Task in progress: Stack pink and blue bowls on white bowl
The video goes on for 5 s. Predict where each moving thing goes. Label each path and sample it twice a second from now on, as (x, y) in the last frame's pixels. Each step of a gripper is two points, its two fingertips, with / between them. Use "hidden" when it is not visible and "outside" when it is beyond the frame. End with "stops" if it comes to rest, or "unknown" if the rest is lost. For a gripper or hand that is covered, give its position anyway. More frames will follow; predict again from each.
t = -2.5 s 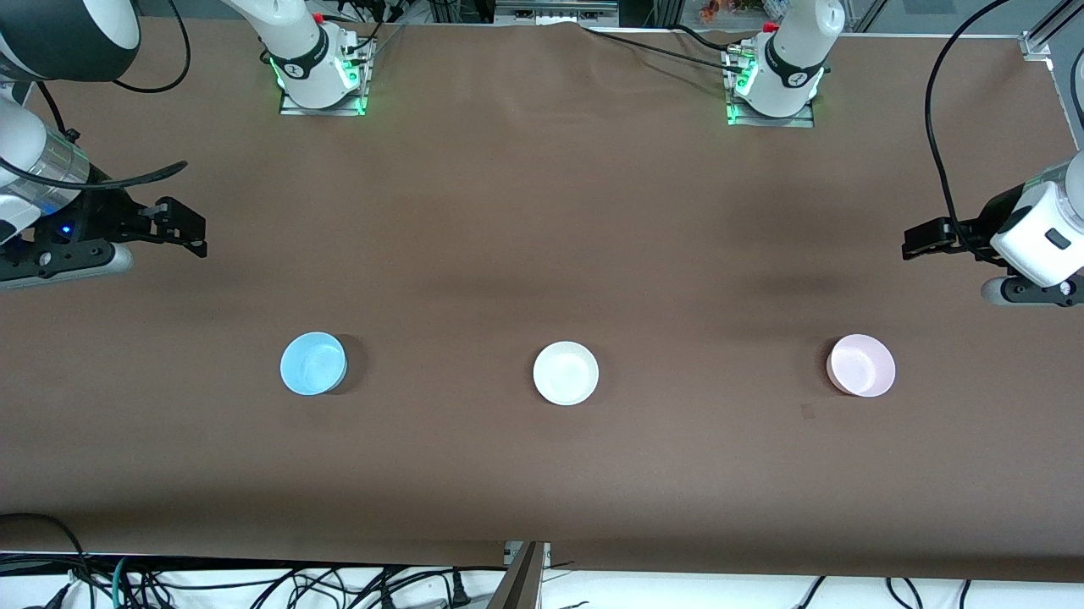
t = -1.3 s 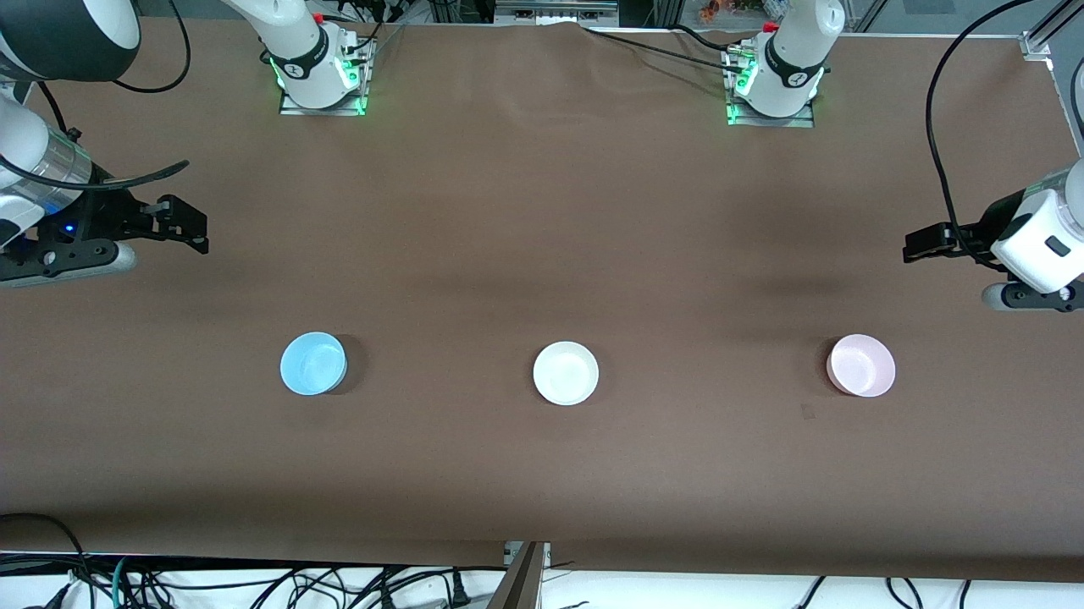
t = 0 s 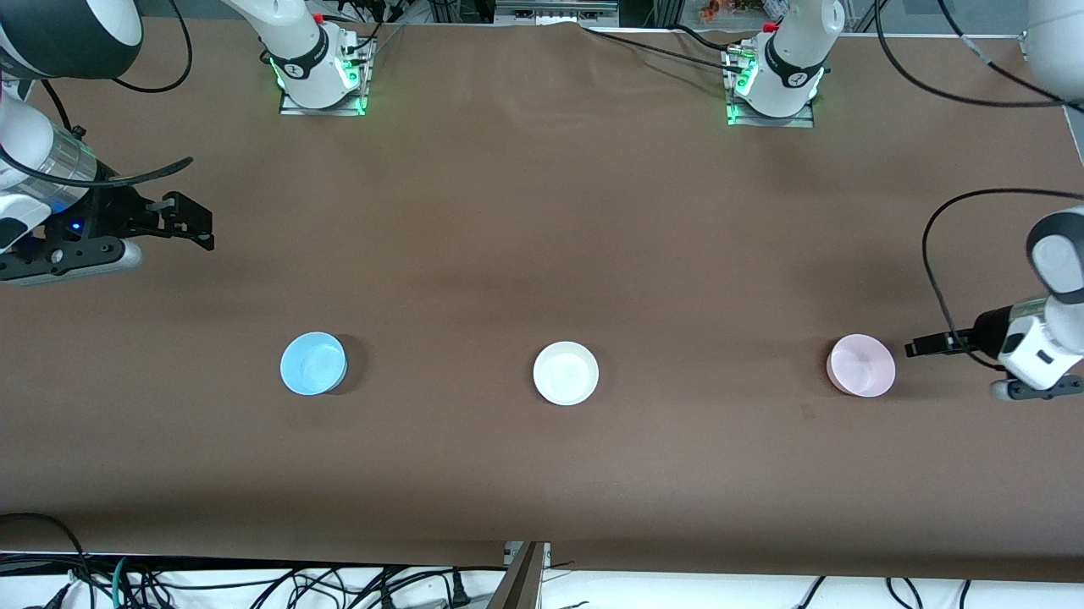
pink bowl: (860, 365) (860, 365) (860, 365) (859, 369) (818, 380) (707, 391) (612, 382) (565, 371) stops
robot's left gripper: (909, 352)/(953, 347) (888, 372)/(929, 368) (882, 371)/(910, 369) (892, 371)/(893, 371) (870, 385)/(871, 385) (744, 390)/(745, 390) (629, 380)/(630, 380) (591, 365)/(592, 364) stops
robot's right gripper: (141, 255)/(207, 244) (141, 255)/(207, 244) (140, 255)/(207, 244) (140, 255)/(207, 244) (140, 255)/(207, 244) (141, 264)/(205, 255) (167, 284)/(228, 272) (169, 286)/(228, 274) (164, 283)/(225, 281) (161, 295)/(220, 294) (207, 338)/(260, 337)

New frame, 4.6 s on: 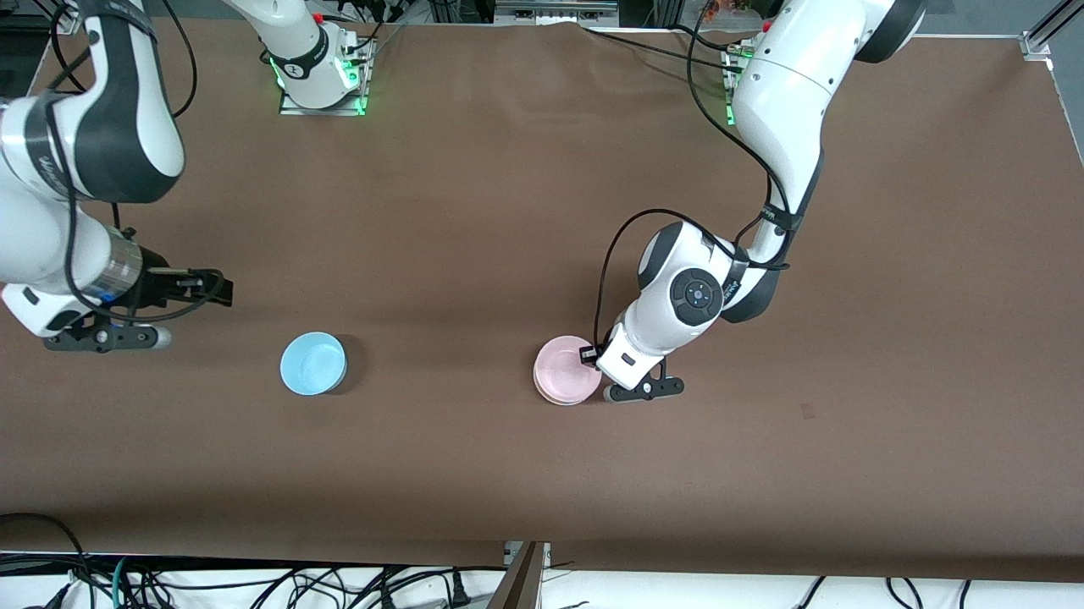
blue bowl: (313, 364) (313, 364) (313, 364) (327, 363) (346, 362) (445, 358) (552, 355) (558, 359) (564, 362) stops
robot's left gripper: (597, 365)/(598, 365) (593, 365)/(602, 364) (645, 364)/(688, 353) (857, 322)/(915, 307) (944, 275)/(1009, 265) (928, 255)/(998, 248) stops
robot's right gripper: (167, 300)/(226, 299) (220, 351)/(271, 349) (255, 359)/(298, 357) (282, 360)/(291, 360) (314, 360)/(315, 360) (423, 342)/(424, 343) (526, 337)/(527, 338) (539, 346)/(540, 347) (544, 347)/(545, 348) stops

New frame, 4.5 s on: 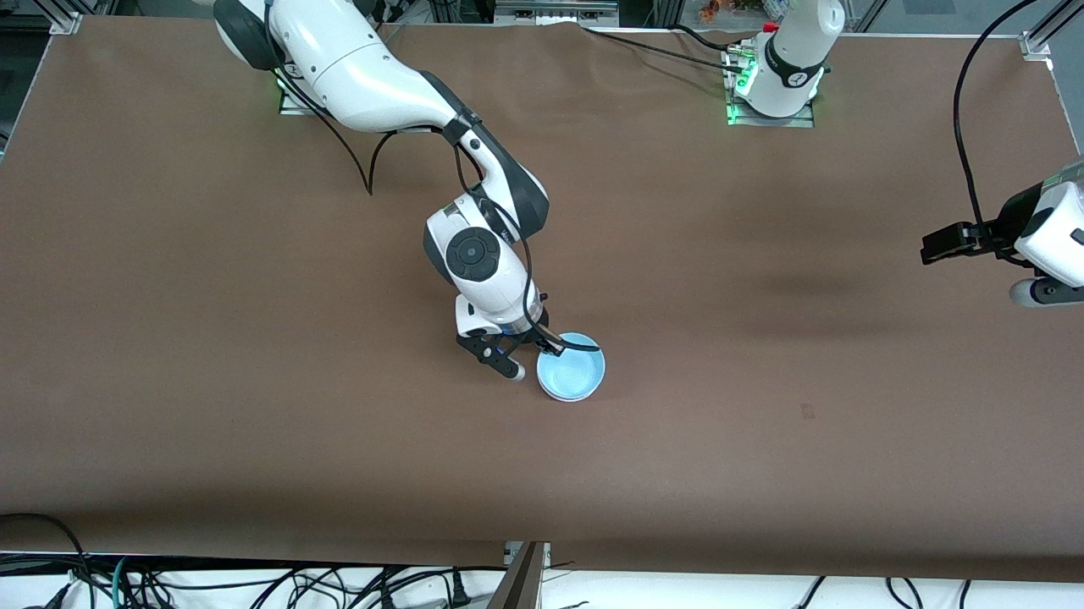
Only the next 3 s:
robot's right gripper: (545, 347)/(546, 348) (540, 347)/(550, 353) (503, 346)/(540, 369) (373, 336)/(416, 366) (215, 234)/(274, 242) (120, 207)/(184, 201) (111, 211)/(178, 204)

